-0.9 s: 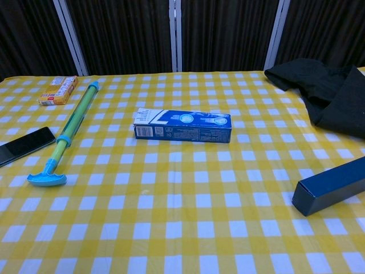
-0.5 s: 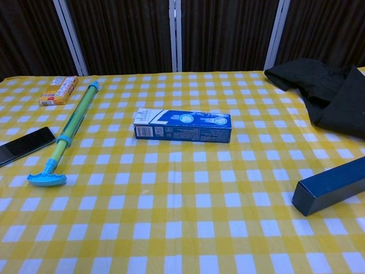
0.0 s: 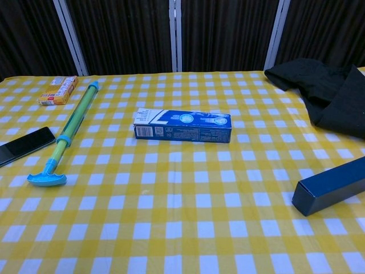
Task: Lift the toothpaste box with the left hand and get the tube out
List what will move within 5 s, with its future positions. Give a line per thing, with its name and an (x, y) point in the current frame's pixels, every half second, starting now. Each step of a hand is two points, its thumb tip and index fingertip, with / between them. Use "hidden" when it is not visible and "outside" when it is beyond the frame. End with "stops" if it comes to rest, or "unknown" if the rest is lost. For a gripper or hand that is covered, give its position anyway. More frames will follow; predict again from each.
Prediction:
blue and white toothpaste box: (183, 126) (183, 126) (183, 126) (183, 126) (183, 126) (183, 126) (183, 126) (184, 123) (176, 95) (189, 54) (212, 40)
five-fingered robot hand: outside outside (94, 77)/(121, 30) (130, 89)/(154, 50) (174, 113)/(194, 81) (192, 132)/(210, 100) (198, 144)/(214, 113) (200, 134)/(214, 112) (189, 105)/(206, 84) (204, 58)/(214, 30) (220, 33)/(221, 8)

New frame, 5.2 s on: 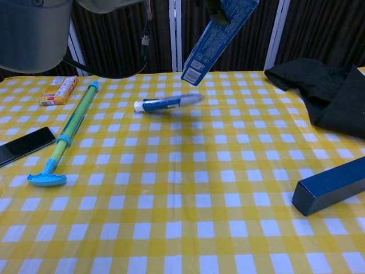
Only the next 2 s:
blue and white toothpaste box: (221, 34) (215, 35) (177, 92) (186, 145) (186, 145)
blue and white toothpaste tube: (169, 103) (171, 111) stops
five-fingered robot hand: (226, 23)/(224, 0) (222, 25)/(224, 1) (174, 87)/(190, 55) (130, 117)/(159, 57) (62, 111)/(88, 31)

